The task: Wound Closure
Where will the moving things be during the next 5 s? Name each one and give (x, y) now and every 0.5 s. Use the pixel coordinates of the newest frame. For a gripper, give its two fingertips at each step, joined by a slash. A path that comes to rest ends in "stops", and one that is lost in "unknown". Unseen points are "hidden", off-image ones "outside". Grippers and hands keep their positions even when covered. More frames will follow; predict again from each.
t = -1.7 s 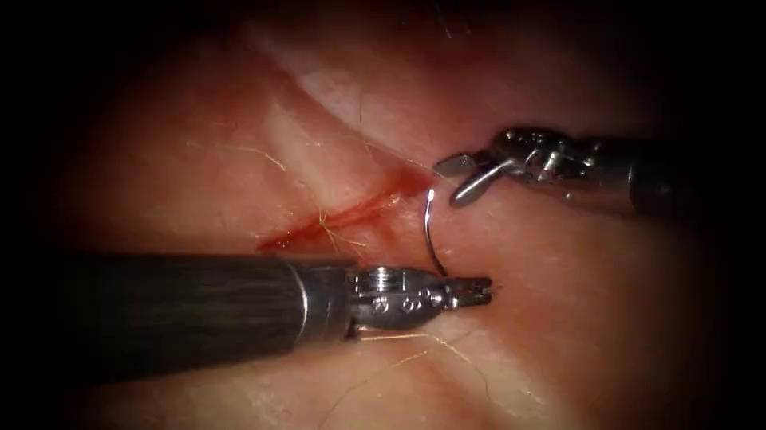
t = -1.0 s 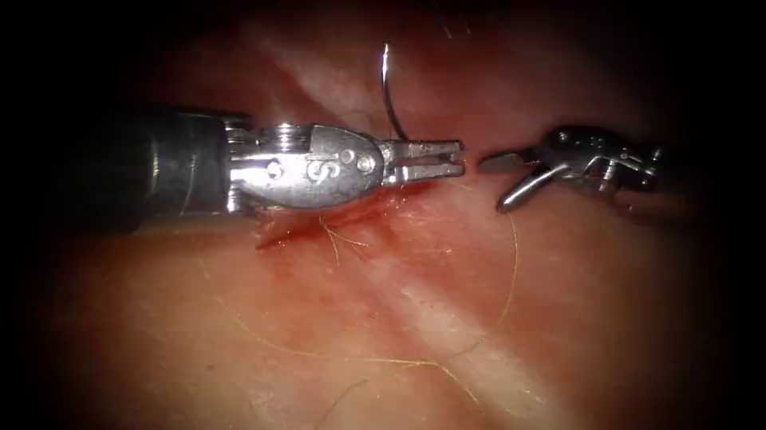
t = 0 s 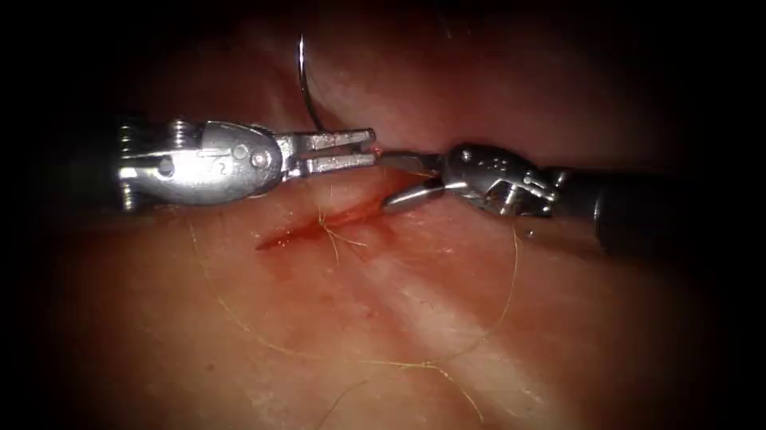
curved metal suture needle: (309, 94) (315, 144) (321, 193) (341, 131) (358, 63) (376, 112) (425, 190) (421, 189) (416, 188) (416, 192) (424, 205)
left gripper: (372, 135)/(376, 159) (374, 187)/(377, 210) (376, 240)/(379, 261) (400, 177)/(402, 199) (419, 104)/(422, 127) (427, 157)/(429, 177) (460, 247)/(457, 265) (456, 245)/(454, 262) (452, 242)/(450, 259) (452, 248)/(449, 264) (438, 226)/(430, 276)
right gripper: (378, 159)/(384, 207) (402, 198)/(406, 230) (426, 237)/(428, 253) (468, 229)/(470, 260) (513, 197)/(515, 251) (508, 173)/(512, 221) (449, 141)/(461, 171) (424, 150)/(437, 177) (399, 160)/(414, 184) (392, 174)/(407, 192) (401, 180)/(409, 190)

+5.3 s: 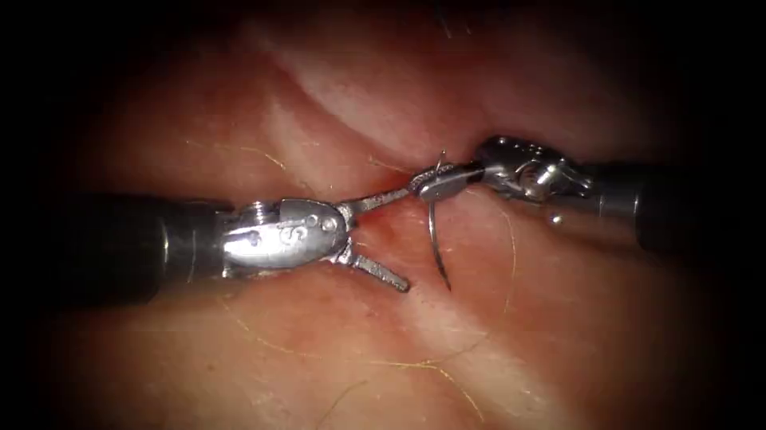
curved metal suture needle: (434, 221) (428, 232) (419, 236) (399, 210) (380, 183) (368, 171) (368, 180) (368, 189) (371, 199) (376, 208) (382, 214)
left gripper: (423, 186)/(408, 288) (394, 198)/(388, 247) (370, 208)/(370, 215) (364, 206)/(363, 213) (359, 205)/(356, 212) (355, 205)/(351, 212) (354, 207)/(350, 214) (353, 210)/(349, 216) (351, 210)/(347, 216) (349, 209)/(346, 216) (361, 216)/(358, 225)
right gripper: (412, 184)/(420, 195) (406, 189)/(413, 201) (399, 187)/(403, 199) (382, 157)/(386, 169) (365, 126)/(368, 139) (356, 111)/(358, 124) (356, 118)/(359, 132) (357, 126)/(360, 141) (356, 141)/(361, 155) (354, 157)/(362, 171) (360, 168)/(371, 182)

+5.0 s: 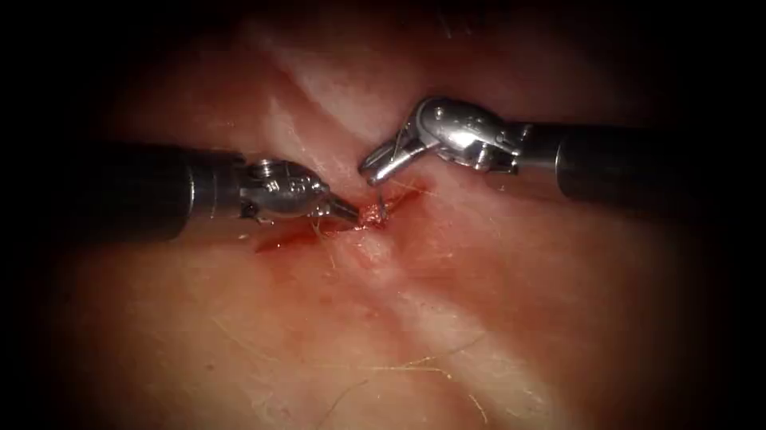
curved metal suture needle: (382, 214) (385, 217) (384, 217) (385, 220) (392, 221) (390, 220) (383, 217) (390, 230) (395, 245) (385, 232) (381, 222)
left gripper: (361, 216)/(358, 225) (415, 260)/(414, 270) (428, 278)/(427, 287) (423, 283)/(421, 293) (413, 290)/(410, 300) (401, 290)/(399, 300) (396, 291)/(394, 301) (392, 290)/(389, 300) (388, 287)/(385, 296) (394, 275)/(393, 298) (405, 250)/(409, 293)
right gripper: (360, 168)/(371, 182) (364, 176)/(375, 189) (363, 175)/(373, 188) (364, 180)/(374, 193) (367, 186)/(376, 198) (360, 186)/(369, 196) (351, 184)/(360, 195) (360, 203)/(368, 213) (363, 220)/(379, 234) (384, 194)/(414, 217) (432, 182)/(464, 208)

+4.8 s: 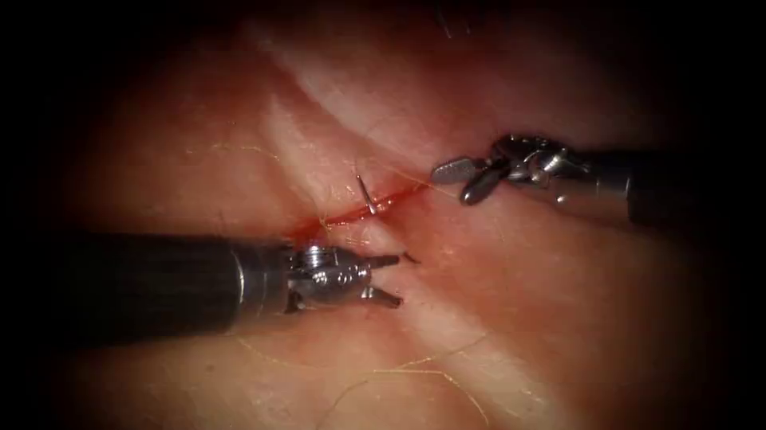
curved metal suture needle: (381, 222) (381, 222) (409, 254) (434, 269) (421, 238) (373, 196) (324, 154) (329, 161) (331, 150) (282, 102) (234, 69)
thin yellow suture thread: (369, 289) (369, 289) (369, 292) (369, 294) (368, 294) (367, 295) (365, 296) (375, 293) (380, 286) (378, 275) (375, 267)
left gripper: (399, 259)/(401, 303) (413, 237)/(420, 278) (447, 264)/(451, 289) (473, 280)/(475, 297) (458, 253)/(460, 273) (408, 212)/(410, 234) (358, 172)/(361, 194) (351, 182)/(354, 204) (346, 171)/(349, 193) (295, 119)/(298, 140) (245, 83)/(249, 104)
right gripper: (432, 176)/(463, 201) (432, 191)/(464, 219) (442, 208)/(475, 237) (456, 225)/(491, 258) (457, 233)/(489, 266) (431, 232)/(450, 254) (406, 230)/(410, 241) (477, 293)/(478, 303) (493, 296)/(501, 358) (474, 244)/(479, 308) (460, 208)/(461, 265)

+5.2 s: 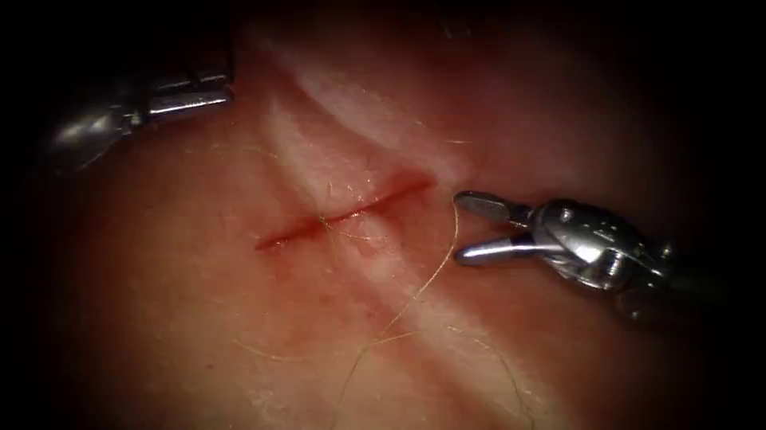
curved metal suture needle: (219, 62) (217, 62) (217, 61) (224, 65) (233, 70) (245, 79) (263, 93) (264, 97) (223, 80) (186, 67) (192, 75)
thin yellow suture thread: (373, 265) (373, 265) (373, 265) (373, 265) (373, 265) (387, 270) (420, 272) (449, 266) (447, 251) (445, 233) (444, 233)
left gripper: (229, 75)/(232, 97) (226, 76)/(229, 98) (224, 75)/(228, 97) (233, 80)/(236, 101) (245, 85)/(248, 108) (259, 97)/(263, 119) (276, 113)/(281, 135) (277, 119)/(282, 142) (230, 100)/(233, 122) (187, 83)/(190, 105) (194, 92)/(198, 115)
right gripper: (456, 199)/(457, 257) (418, 220)/(413, 271) (419, 238)/(414, 283) (409, 231)/(404, 275) (392, 236)/(390, 259) (443, 285)/(443, 296) (499, 330)/(499, 340) outside (637, 400)/(640, 408) outside outside

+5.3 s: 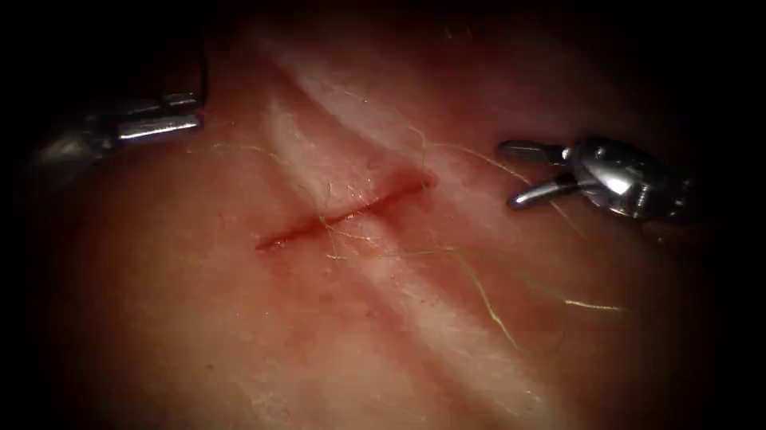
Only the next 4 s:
thin yellow suture thread: (443, 233) (437, 241) (433, 241) (437, 236) (440, 231) (437, 230) (410, 242) (389, 250) (385, 251)
right gripper: (499, 148)/(510, 203) (437, 229)/(450, 282) (385, 232)/(397, 284) (466, 285)/(475, 323) (547, 339)/(553, 362) (622, 379)/(626, 389) (675, 362)/(678, 368) (664, 271)/(681, 314) (527, 224)/(537, 279)

